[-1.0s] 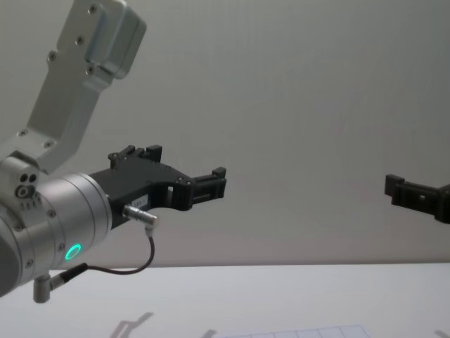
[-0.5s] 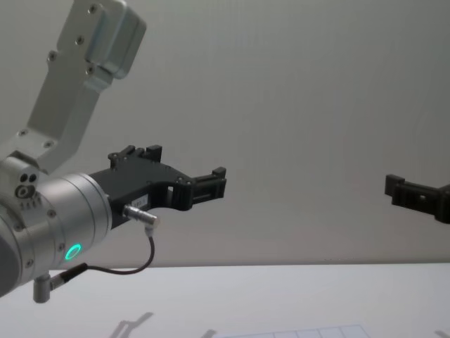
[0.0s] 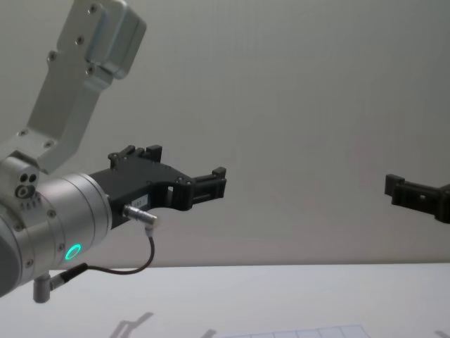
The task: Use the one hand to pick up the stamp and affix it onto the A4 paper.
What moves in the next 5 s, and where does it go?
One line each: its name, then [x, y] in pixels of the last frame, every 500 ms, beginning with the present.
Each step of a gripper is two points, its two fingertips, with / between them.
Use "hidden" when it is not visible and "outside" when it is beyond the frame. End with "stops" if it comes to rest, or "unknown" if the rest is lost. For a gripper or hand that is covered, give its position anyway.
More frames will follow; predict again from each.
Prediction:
wooden stamp: hidden hidden hidden hidden hidden hidden hidden hidden [420, 283] [366, 308] hidden
right gripper: [390, 184]/[449, 166] [427, 219]/[449, 200] outside outside outside outside outside outside [389, 285]/[411, 279] [337, 313]/[360, 306] outside

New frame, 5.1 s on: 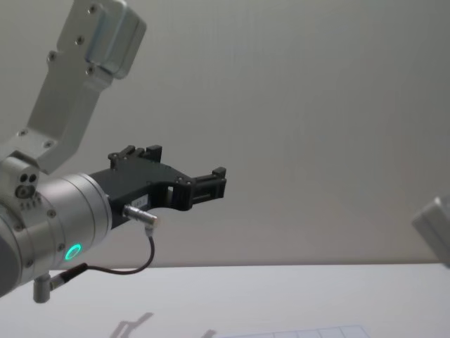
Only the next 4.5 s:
wooden stamp: hidden hidden hidden [320, 263] [382, 209] [437, 220] hidden hidden hidden hidden
white grid paper: [312, 333] [323, 335] [291, 331] [291, 332] [295, 332] stops
right gripper: outside outside outside [292, 267]/[315, 261] [354, 212]/[377, 206] [411, 224]/[435, 218] outside outside outside outside

